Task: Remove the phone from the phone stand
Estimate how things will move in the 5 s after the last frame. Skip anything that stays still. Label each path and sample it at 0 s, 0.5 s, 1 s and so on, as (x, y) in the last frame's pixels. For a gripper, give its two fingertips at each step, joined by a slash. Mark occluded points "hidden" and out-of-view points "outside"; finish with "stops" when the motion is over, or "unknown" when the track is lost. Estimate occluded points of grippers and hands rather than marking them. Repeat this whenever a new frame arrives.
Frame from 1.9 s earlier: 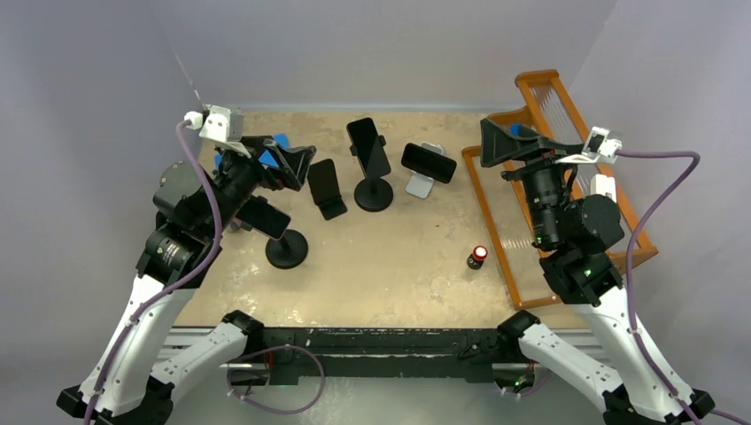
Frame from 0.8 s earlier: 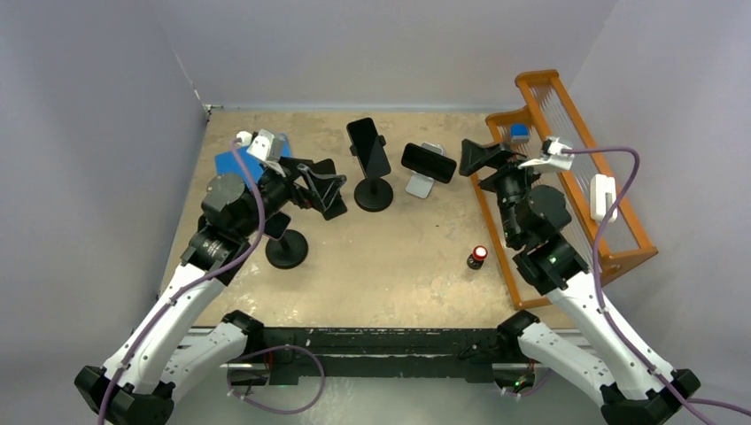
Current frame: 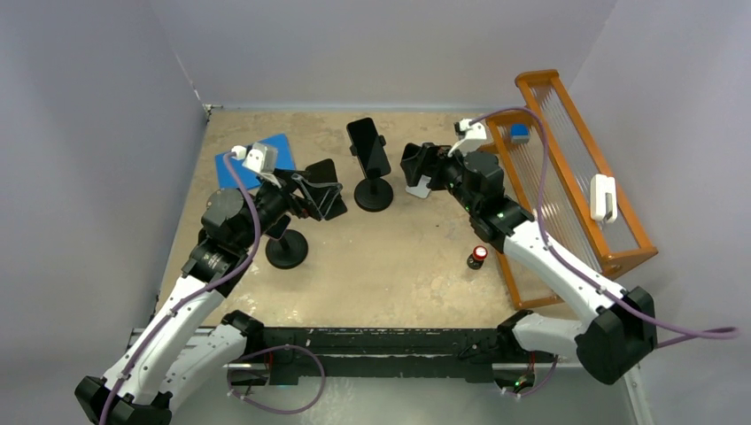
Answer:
black smartphone: (368, 148) (368, 148) (368, 148) (368, 148) (368, 148) (368, 148) (368, 148) (371, 150) (389, 166) (400, 187) (401, 192)
black round-base phone stand: (372, 178) (372, 178) (372, 178) (372, 178) (372, 178) (372, 178) (372, 178) (375, 181) (391, 195) (402, 216) (403, 221)
robot's right gripper: (403, 161)/(435, 160) (401, 158)/(432, 159) (378, 148)/(407, 142) (364, 159)/(395, 150) (362, 160)/(393, 150) (359, 164)/(389, 154) (359, 165)/(387, 154) (362, 165)/(385, 156) (380, 183)/(405, 174) (393, 205)/(418, 195) (395, 211)/(420, 201)

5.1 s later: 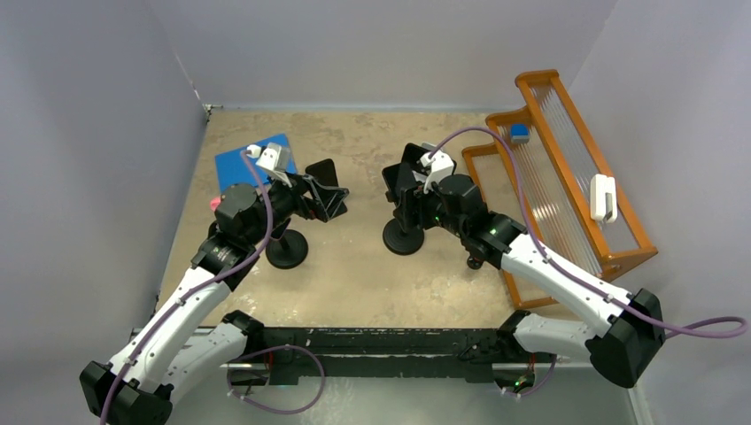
robot's left gripper: (320, 179)/(347, 189) (321, 179)/(348, 191) (326, 180)/(351, 192) (356, 181)/(375, 187) (374, 194)/(387, 194) (382, 192)/(390, 192) (383, 193)/(390, 193) (382, 193)/(391, 193) (378, 193)/(390, 194) (381, 188)/(392, 189) (389, 195)/(397, 194)
robot's right gripper: (395, 211)/(420, 201) (392, 209)/(424, 197) (407, 191)/(441, 185) (419, 192)/(451, 185) (401, 206)/(432, 196) (397, 209)/(429, 198) (397, 209)/(425, 199) (397, 209)/(429, 198) (391, 213)/(422, 201) stops

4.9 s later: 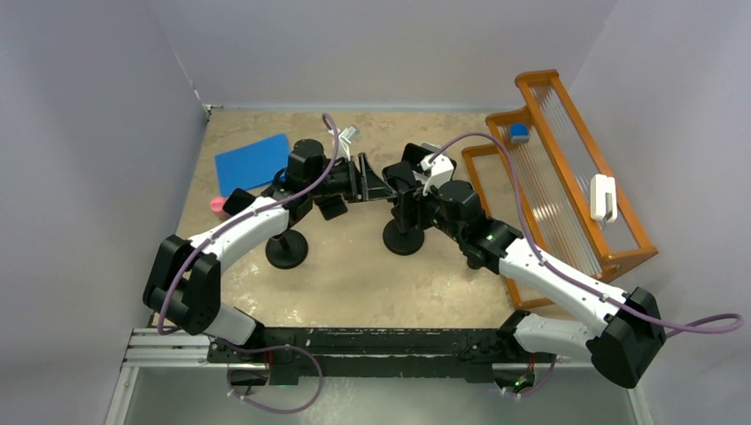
robot's left gripper: (387, 195)/(397, 193) (394, 196)/(398, 195) (395, 196)/(398, 195) (395, 196)/(398, 195) (395, 196)/(398, 195) (396, 199)/(399, 198) (394, 203)/(396, 203) (393, 207)/(395, 207) stops
robot's right gripper: (393, 209)/(421, 198) (394, 208)/(420, 198) (392, 206)/(424, 194) (390, 207)/(422, 195) (392, 206)/(417, 197) (393, 210)/(417, 202) (393, 216)/(416, 207) (392, 220)/(414, 213) (392, 221)/(412, 216) (392, 223)/(411, 215) (394, 218)/(412, 207)

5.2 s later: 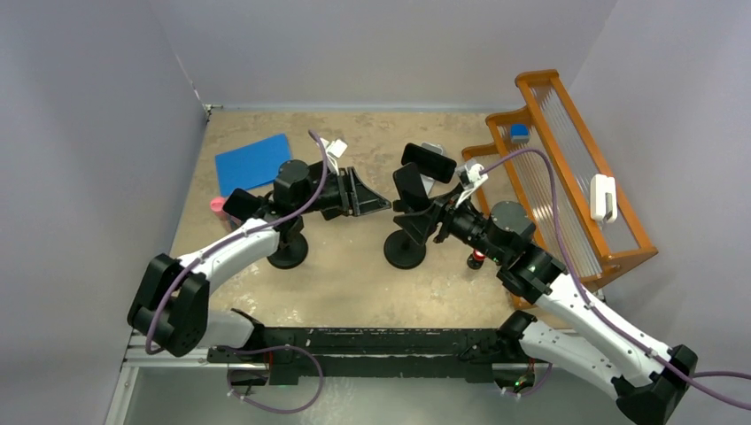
black smartphone: (412, 191) (402, 183) (392, 178) (381, 178) (374, 178) (372, 179) (366, 182) (359, 223) (355, 240) (353, 248) (352, 256)
robot's left gripper: (382, 202)/(390, 203) (347, 166)/(364, 175) (350, 156)/(365, 165) (363, 159)/(374, 163) (372, 165)/(376, 167) (376, 168)/(376, 168) (368, 169)/(369, 169) (362, 212)/(362, 214) (359, 231)/(359, 233) (357, 236)/(357, 237) (352, 215)/(356, 235)
robot's right gripper: (397, 215)/(415, 202) (400, 186)/(425, 173) (368, 195)/(396, 183) (357, 188)/(387, 178) (354, 189)/(384, 179) (354, 191)/(384, 181) (368, 195)/(403, 180) (380, 252)/(394, 230) (359, 259)/(363, 244) (357, 252)/(357, 251) (361, 253)/(361, 253)

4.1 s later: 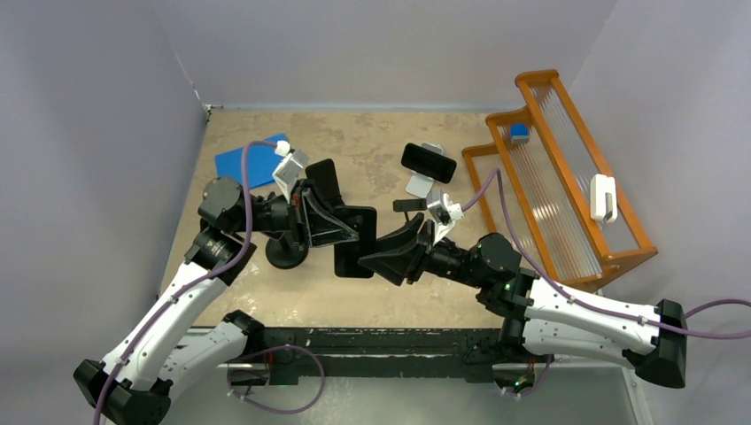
black smartphone: (354, 242) (353, 250) (352, 257) (351, 265) (343, 274) (331, 276) (321, 278) (318, 282) stops
robot's left gripper: (359, 232)/(358, 233) (357, 236)/(357, 237) (344, 208)/(353, 228) (297, 193)/(321, 201) (282, 197)/(308, 202) stops
robot's right gripper: (359, 258)/(361, 246) (356, 252)/(357, 252) (362, 253)/(362, 252) (354, 269)/(354, 269) (343, 278)/(343, 278) (337, 281)/(338, 281) (323, 284)/(324, 284) (320, 285)/(321, 286) (319, 283)/(322, 284) (313, 281)/(325, 284) (320, 284)/(332, 287)

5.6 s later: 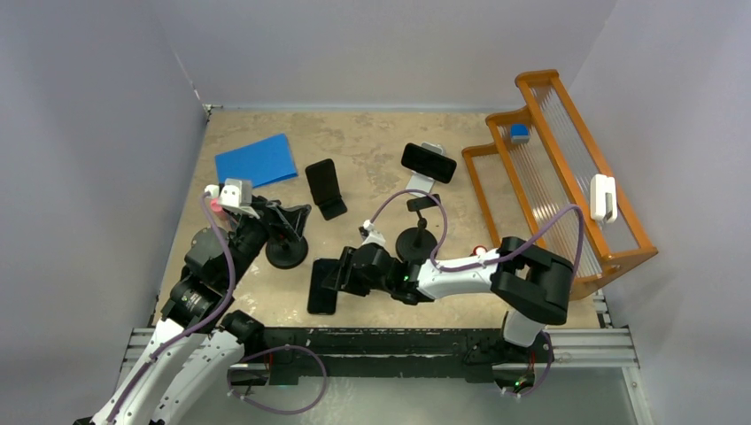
black round-base phone stand: (418, 232) (418, 232) (418, 232) (418, 232) (418, 232) (418, 232) (413, 230) (398, 209) (384, 182) (369, 155) (368, 154)
robot's right gripper: (324, 282)/(336, 285) (318, 267)/(331, 264) (345, 211)/(373, 201) (400, 235)/(426, 231) (404, 229)/(432, 229) (410, 216)/(434, 217) (413, 218)/(423, 217) (399, 188)/(405, 187) (374, 148)/(380, 147) (365, 137)/(370, 136) (364, 139)/(370, 137)

